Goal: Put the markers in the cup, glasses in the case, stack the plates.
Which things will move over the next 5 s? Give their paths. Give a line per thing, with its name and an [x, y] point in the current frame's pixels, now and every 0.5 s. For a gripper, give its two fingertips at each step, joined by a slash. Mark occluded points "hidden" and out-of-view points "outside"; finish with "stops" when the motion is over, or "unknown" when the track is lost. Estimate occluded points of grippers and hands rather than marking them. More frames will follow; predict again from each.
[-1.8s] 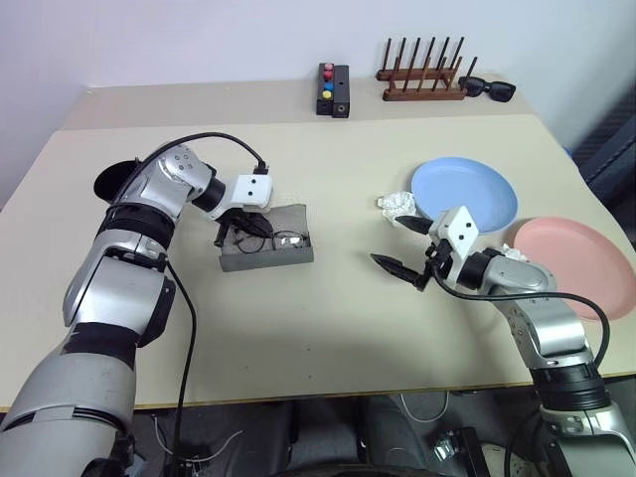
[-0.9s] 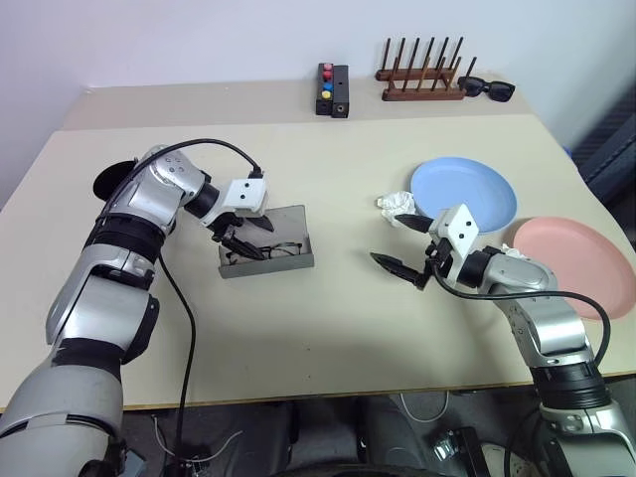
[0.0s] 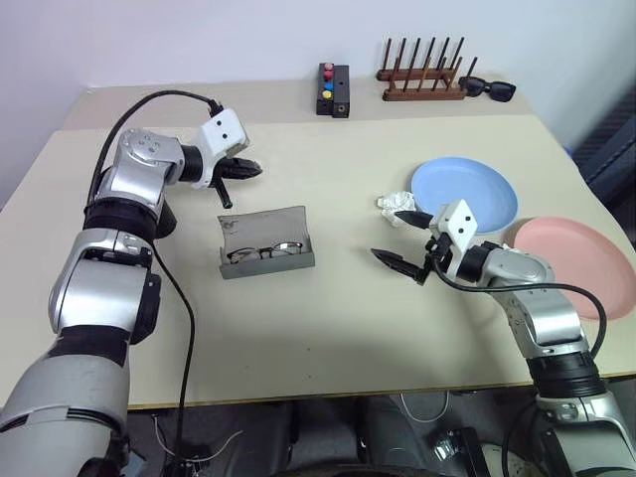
grey glasses case: [266, 242] [263, 252] [258, 263] [257, 267] [257, 269] [259, 269] [260, 269] stops
left gripper: [262, 172]/[260, 168] [260, 206]/[258, 202] [256, 237]/[254, 232] [255, 253]/[253, 249] [256, 261]/[254, 257] [258, 241]/[256, 238] [268, 205]/[266, 202] [292, 208]/[288, 201] [316, 237]/[300, 211] [335, 269]/[315, 228] [343, 286]/[327, 241]
right gripper: [371, 249]/[394, 213] [369, 247]/[392, 211] [369, 247]/[392, 211] [373, 257]/[394, 219] [382, 277]/[397, 235] [390, 278]/[405, 235] [411, 254]/[435, 215] [452, 241]/[485, 207] [490, 249]/[527, 221] [518, 266]/[557, 239] [528, 287]/[564, 261]

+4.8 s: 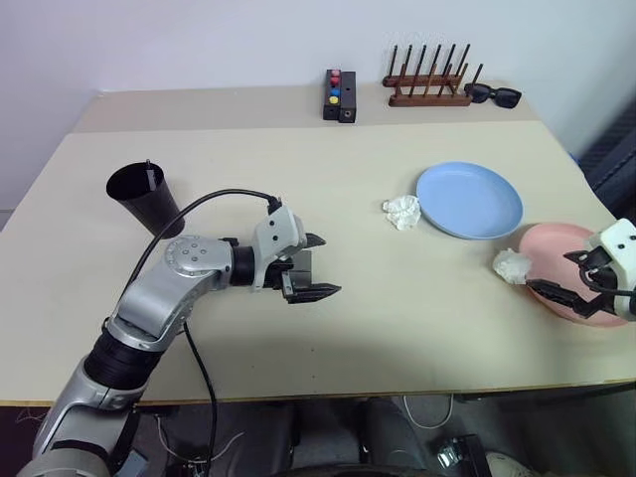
pink plate: [581, 274] [584, 276] [578, 263] [576, 253] [578, 243] [577, 187] [505, 184] [475, 192] [470, 196] stops
left gripper: [342, 288]/[326, 242] [345, 283]/[329, 238] [340, 289]/[325, 243] [338, 292]/[325, 246] [344, 290]/[332, 244] [345, 287]/[332, 241] [348, 281]/[333, 237] [349, 275]/[332, 233] stops
right gripper: [526, 282]/[562, 255] [532, 295]/[566, 269] [537, 284]/[552, 271] [539, 275]/[548, 268] [543, 261]/[552, 254] [541, 216]/[551, 209] [475, 214]/[482, 206] [448, 222]/[453, 214] [441, 227]/[446, 219] [449, 223]/[460, 208] [465, 210]/[493, 180]

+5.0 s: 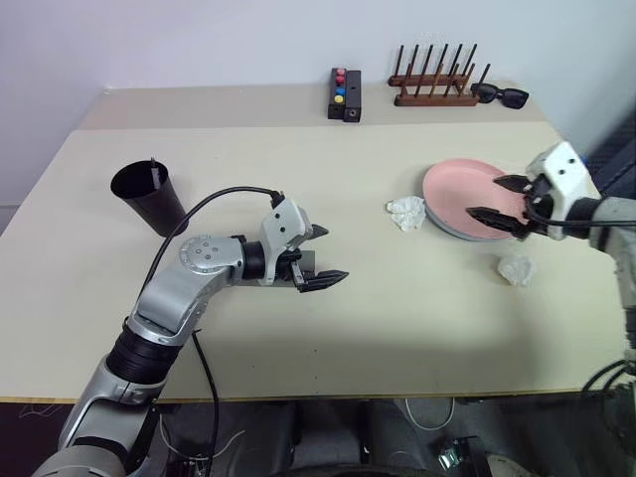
crumpled white tissue: [514, 267] [514, 267] [514, 267] [513, 259] [499, 231] [474, 206] [468, 204] stops
left gripper: [349, 272]/[329, 232] [349, 282]/[332, 238] [349, 291]/[335, 244] [349, 289]/[335, 242] [350, 275]/[332, 230] [348, 253]/[324, 212] [346, 251]/[322, 211] [343, 252]/[319, 213] [337, 261]/[312, 222] [331, 264]/[305, 224] [330, 265]/[303, 226]
right gripper: [465, 210]/[493, 180] [488, 245]/[515, 220] [500, 272]/[527, 251] [503, 267]/[524, 255] [493, 237]/[505, 231] [466, 214]/[481, 204] [448, 213]/[477, 190] [418, 199]/[438, 176] [390, 216]/[409, 194] [383, 217]/[401, 195] [385, 218]/[399, 202]

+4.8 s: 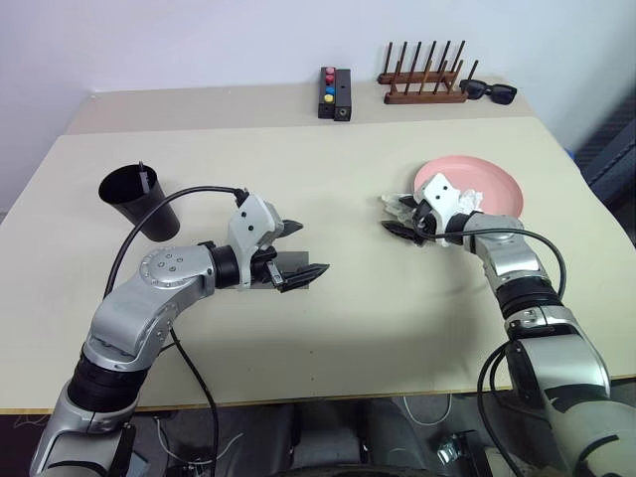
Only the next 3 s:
crumpled white tissue: [399, 209] [397, 206] [435, 174] [456, 177] [450, 182] stops
left gripper: [330, 265]/[303, 226] [330, 264]/[303, 226] [333, 265]/[307, 226] [336, 268]/[311, 228] [334, 268]/[309, 229] [320, 258]/[292, 218] [276, 266]/[243, 228]
right gripper: [381, 222]/[399, 199] [392, 213]/[399, 207] [432, 176]/[441, 170] [453, 180]/[462, 175] [434, 195]/[461, 172] [441, 201]/[473, 169] [465, 234]/[501, 206]

